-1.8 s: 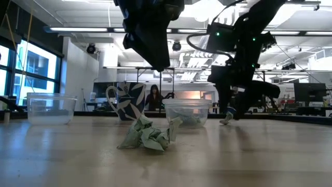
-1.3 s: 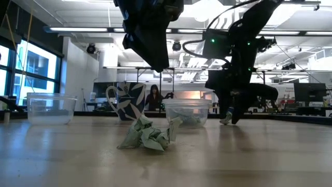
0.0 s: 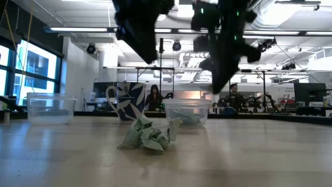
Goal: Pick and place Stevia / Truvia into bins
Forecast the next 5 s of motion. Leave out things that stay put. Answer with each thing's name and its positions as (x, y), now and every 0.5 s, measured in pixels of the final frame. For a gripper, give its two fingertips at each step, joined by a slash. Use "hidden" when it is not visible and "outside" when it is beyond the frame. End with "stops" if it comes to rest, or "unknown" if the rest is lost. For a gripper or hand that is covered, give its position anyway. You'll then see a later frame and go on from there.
crumpled green sweetener packet: (212, 89) (202, 97) (193, 104) (185, 111) stops
crumpled green sweetener packet: (142, 124) (142, 124) (142, 124) (142, 124) (142, 124) (142, 124) (142, 124) (142, 125) (187, 75) (195, 80) (193, 111)
robot's left gripper: (149, 63)/(155, 60) (126, 51)/(128, 48) (114, 47)/(117, 42) (138, 62)/(137, 47) (138, 84)/(109, 81) (163, 98)/(142, 100) (158, 125)/(133, 130) (151, 140)/(146, 141) (186, 73)/(185, 72) (192, 75)/(192, 75) (174, 84)/(171, 82)
robot's right gripper: (215, 95)/(215, 95) (193, 89)/(193, 89) (197, 90)/(191, 87) (263, 61)/(247, 65) (303, 43)/(280, 52) (324, 45)/(296, 52) outside/(318, 42) outside/(321, 42) outside/(317, 43) outside/(327, 41) outside/(331, 40)

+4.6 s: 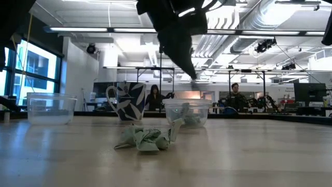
crumpled green sweetener packet: (195, 85) (192, 117) (192, 117) (192, 117) (192, 117) (192, 117) (192, 117) hidden hidden (192, 117) (192, 117)
crumpled green sweetener packet: (161, 137) (161, 137) (161, 137) (161, 137) (161, 137) (161, 137) (161, 137) (164, 134) (176, 111) (194, 67) (181, 114)
robot's left gripper: (194, 76)/(194, 76) (167, 74)/(158, 65) (145, 84)/(118, 81) (118, 81)/(94, 75) (19, 75)/outside (11, 79)/outside (31, 82)/(10, 80) (31, 84)/(11, 82) (33, 84)/(15, 82) (58, 85)/(46, 84) (70, 82)/(62, 80)
robot's right gripper: outside/(327, 41) outside outside/(322, 45) (309, 50)/(266, 59) (228, 96)/(194, 90) (196, 135)/(171, 119) (188, 140)/(171, 130) (175, 131)/(168, 127) (178, 131)/(178, 131) (199, 68)/(199, 68) (187, 80)/(188, 79)

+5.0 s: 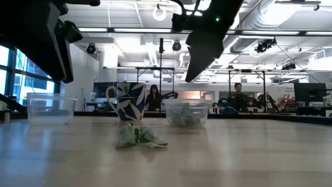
crumpled green sweetener packet: (128, 138) (128, 138) (128, 138) (128, 138) (128, 134) (149, 127) (170, 119) (187, 113) hidden hidden hidden
robot's left gripper: (70, 82)/(62, 80) (88, 77)/(75, 76) (122, 98)/(89, 100) (138, 117)/(109, 124) (129, 138)/(120, 140) (178, 83)/(176, 83) (187, 91)/(186, 91) (172, 89)/(165, 91) (76, 83)/(51, 85) (29, 81)/outside (29, 81)/(3, 85)
robot's right gripper: (187, 80)/(188, 79) (216, 69)/(207, 64) (327, 45)/(288, 48) (319, 57)/(284, 56) (326, 62)/(291, 60) (320, 64)/(291, 61) outside/(323, 55) (317, 55)/(292, 52) (193, 45)/(191, 58) (138, 91)/(155, 95) (146, 151)/(167, 140)

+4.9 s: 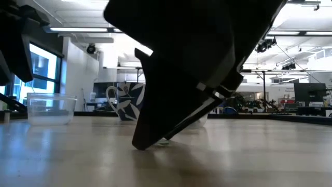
crumpled green sweetener packet: (155, 137) (152, 132) (186, 85) (187, 80) (183, 91) (182, 103) (182, 112) stops
robot's left gripper: (29, 81)/(3, 85) (31, 81)/(6, 85) (40, 81)/(18, 85) (52, 82)/(38, 84) (55, 81)/(45, 83) (60, 83)/(52, 85) (92, 78)/(86, 76) (147, 46)/(146, 35) (126, 24)/(129, 12) (135, 4)/outside outside
robot's right gripper: (144, 148)/(166, 137) (162, 155)/(167, 152) (187, 89)/(187, 89) (192, 80)/(192, 80) (197, 103)/(197, 103) (194, 101)/(192, 95) (220, 58)/(215, 57) (260, 39)/(255, 44) (263, 14)/(267, 23) outside/(264, 11) (280, 13)/(271, 30)

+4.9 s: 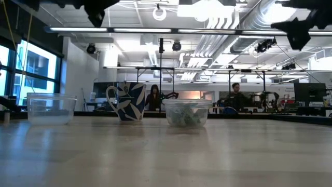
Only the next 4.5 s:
robot's left gripper: outside (105, 16)/(97, 1) (96, 41)/(90, 29) (85, 64)/(81, 50) stops
robot's right gripper: (283, 4)/(272, 22) (275, 28)/(266, 45) (270, 36)/(262, 51) (269, 38)/(261, 53) stops

